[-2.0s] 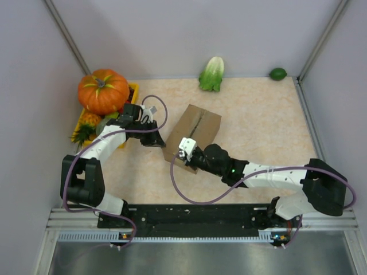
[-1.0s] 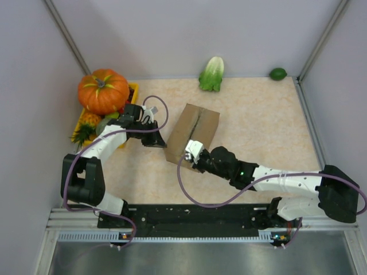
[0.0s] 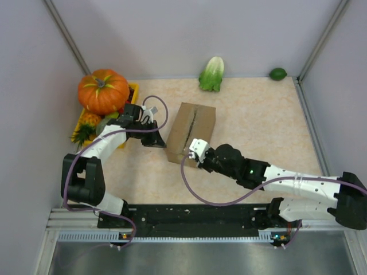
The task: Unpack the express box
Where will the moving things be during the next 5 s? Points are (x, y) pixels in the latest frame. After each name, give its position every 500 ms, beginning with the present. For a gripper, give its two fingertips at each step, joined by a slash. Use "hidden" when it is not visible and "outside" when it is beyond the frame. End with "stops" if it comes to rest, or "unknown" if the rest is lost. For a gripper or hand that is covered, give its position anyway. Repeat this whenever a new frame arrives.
yellow utility knife: hidden hidden hidden hidden hidden hidden hidden hidden (250, 133) (245, 138) (251, 147)
robot's left gripper: (165, 146)/(165, 146) (166, 146)/(166, 146) (166, 146)/(166, 146) (166, 146)/(166, 146) (166, 145)/(166, 145) (167, 145)/(167, 145) (168, 144)/(168, 144) (165, 136)/(173, 134) (163, 133)/(172, 131) stops
robot's right gripper: (194, 155)/(195, 154) (185, 152)/(185, 151) (177, 152)/(177, 151) (176, 151)/(177, 150) (180, 153)/(180, 152) (189, 155)/(190, 153) (204, 153)/(205, 152) (214, 128)/(215, 128) (246, 131)/(247, 131) (242, 136)/(243, 138) (256, 141)/(264, 153)

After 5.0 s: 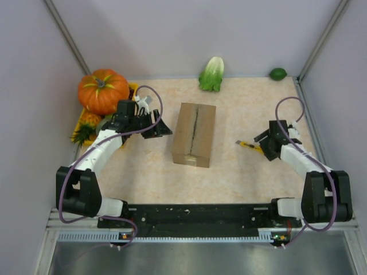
robot's left gripper: (163, 134)/(171, 132) (160, 132)/(169, 129) (170, 140)/(178, 136) (179, 148)/(183, 146) (177, 142)/(183, 139) stops
robot's right gripper: (257, 141)/(265, 153) (258, 126)/(272, 135) (209, 119)/(225, 120) (199, 127)/(214, 125) (198, 131)/(212, 128) (200, 132)/(213, 129) (200, 132)/(212, 129) (204, 124)/(217, 121) (206, 124)/(221, 120) (197, 131)/(213, 125) (202, 136)/(217, 130)

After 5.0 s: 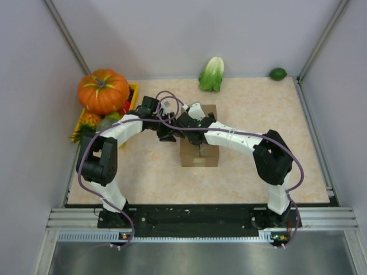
brown cardboard box: (199, 136) (200, 136) (200, 136) (201, 136) (202, 136) (202, 136) (201, 136) (199, 137) (196, 136) (194, 138) (191, 140)
robot's left gripper: (176, 140)/(184, 137) (177, 140)/(184, 136) (177, 140)/(185, 137) (177, 140)/(185, 137) (178, 140)/(185, 137) (178, 140)/(184, 137) (177, 140)/(184, 137) (178, 140)/(186, 138) (179, 135)/(191, 136) (172, 127)/(187, 129) (176, 125)/(193, 128)
robot's right gripper: (202, 136)/(217, 130) (206, 130)/(222, 126) (216, 133)/(233, 129) (230, 133)/(246, 131) (225, 140)/(238, 138) (218, 124)/(226, 123) (216, 134)/(225, 133) (217, 135)/(217, 134) (215, 135)/(216, 136) (210, 137)/(215, 137) (208, 140)/(211, 140)

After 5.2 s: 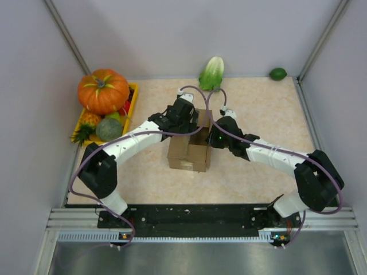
brown cardboard box: (190, 140) (189, 140) (187, 140) (187, 140) (186, 140) (186, 140) (187, 140) (187, 140) (188, 139) (190, 142) (189, 149)
robot's left gripper: (176, 126)/(193, 129) (174, 129)/(190, 131) (168, 129)/(184, 131) (162, 122)/(179, 122) (147, 139)/(161, 134) (154, 136)/(160, 133) (161, 134)/(166, 132) (166, 132)/(175, 128) (170, 132)/(172, 131) (172, 131)/(172, 131) (173, 135)/(173, 135)
robot's right gripper: (206, 140)/(210, 141) (205, 139)/(208, 140) (205, 139)/(208, 140) (205, 139)/(207, 140) (205, 139)/(207, 140) (206, 139)/(208, 140) (206, 139)/(207, 139) (205, 138)/(207, 139) (204, 138)/(206, 139) (205, 133)/(212, 134) (209, 124)/(218, 123)

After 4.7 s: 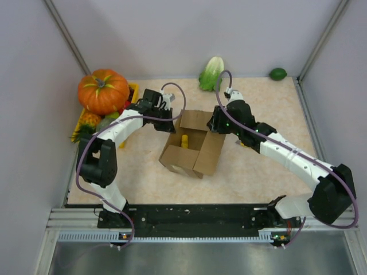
brown cardboard box: (191, 144) (188, 153) (185, 155) (185, 155) (186, 156) (188, 154) (192, 151) stops
yellow tube: (184, 150) (176, 156) (174, 156) (174, 156) (174, 157) (177, 156) (181, 153) (181, 153) stops
robot's left gripper: (175, 132)/(175, 132) (171, 137)/(172, 137) (169, 130)/(175, 131) (161, 144)/(167, 144) (159, 146)/(166, 145) (158, 146)/(165, 146) (159, 147)/(166, 146) (160, 146)/(166, 146) (160, 146)/(167, 146) (160, 145)/(167, 144) (160, 141)/(167, 140)
robot's right gripper: (208, 124)/(217, 124) (209, 129)/(219, 127) (207, 134)/(216, 132) (191, 145)/(194, 142) (189, 148)/(191, 146) (190, 144)/(192, 142) (193, 137)/(196, 135) (194, 127)/(199, 123) (204, 119)/(213, 113) (204, 124)/(215, 117) (206, 126)/(212, 123)

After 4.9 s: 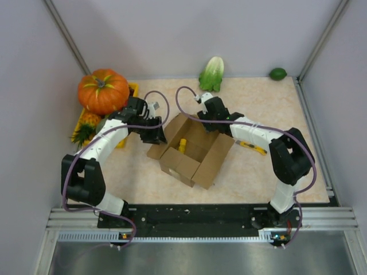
brown cardboard box: (192, 150) (187, 135) (186, 139) (185, 142) (183, 142) (181, 141) stops
yellow tube: (181, 153) (177, 133) (178, 135) (179, 137) (178, 136) stops
robot's left gripper: (160, 143)/(167, 142) (156, 138)/(163, 137) (156, 135)/(164, 134) (162, 135)/(176, 138) (154, 135)/(173, 140) (148, 130)/(168, 133) (135, 125)/(153, 122) (124, 129)/(140, 125) (134, 133)/(136, 133) (139, 135)/(146, 133) (143, 134)/(154, 132)
robot's right gripper: (206, 126)/(213, 122) (213, 128)/(214, 128) (216, 138)/(218, 138) (211, 143)/(218, 144) (209, 145)/(215, 146) stops

